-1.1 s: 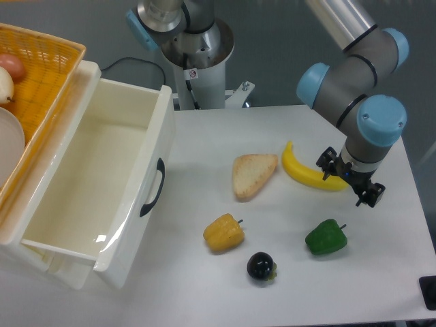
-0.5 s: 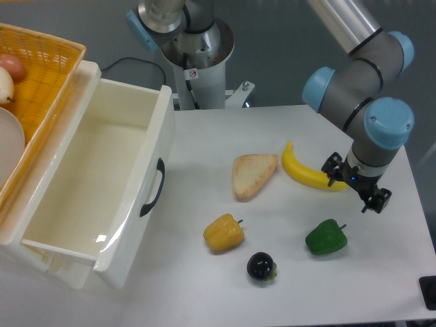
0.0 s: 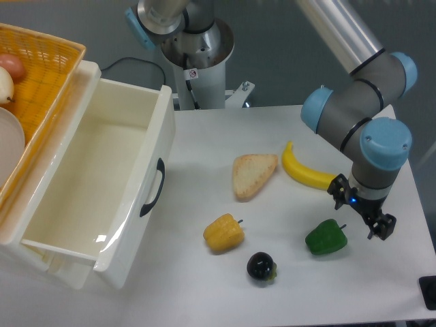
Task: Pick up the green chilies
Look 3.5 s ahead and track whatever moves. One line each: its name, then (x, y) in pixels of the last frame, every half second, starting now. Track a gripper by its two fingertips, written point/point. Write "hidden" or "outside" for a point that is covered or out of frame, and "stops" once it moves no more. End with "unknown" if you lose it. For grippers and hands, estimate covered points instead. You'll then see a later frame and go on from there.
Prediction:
green bell pepper: (326, 238) (326, 238) (326, 238) (326, 238) (326, 238) (326, 238) (331, 234) (342, 217)
gripper: (372, 233)/(340, 207) (362, 244)/(337, 213) (352, 242)/(329, 211) (341, 242)/(321, 211) (341, 246)/(321, 215) (338, 243)/(324, 223) (344, 237)/(332, 222) (356, 215)/(341, 202)

